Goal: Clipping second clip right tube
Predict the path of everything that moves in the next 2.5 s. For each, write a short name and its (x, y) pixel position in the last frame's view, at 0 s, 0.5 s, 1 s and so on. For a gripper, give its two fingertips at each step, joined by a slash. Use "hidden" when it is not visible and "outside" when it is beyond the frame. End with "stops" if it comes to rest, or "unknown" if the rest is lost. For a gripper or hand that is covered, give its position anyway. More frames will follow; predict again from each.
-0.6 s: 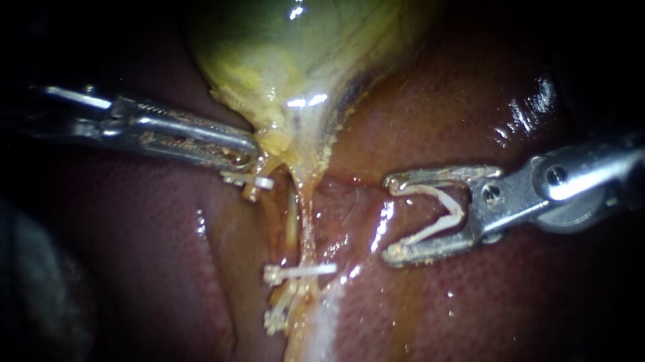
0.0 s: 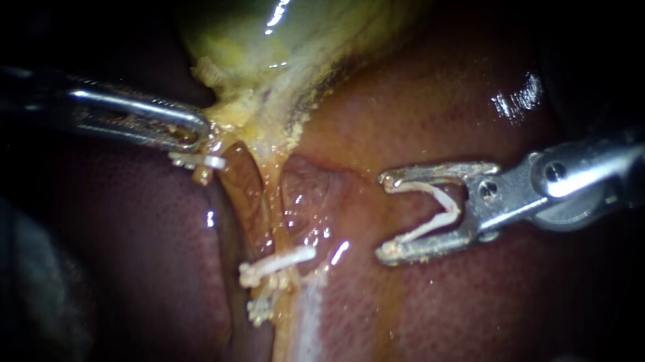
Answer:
white surgical clip: (428, 214) (355, 218) (299, 240) (281, 255) (271, 265) (263, 258)
right gripper: (380, 180)/(378, 254) (316, 187)/(302, 252) (264, 219)/(250, 275) (241, 236)/(234, 293) (228, 252)/(223, 297) (218, 254)/(215, 276)

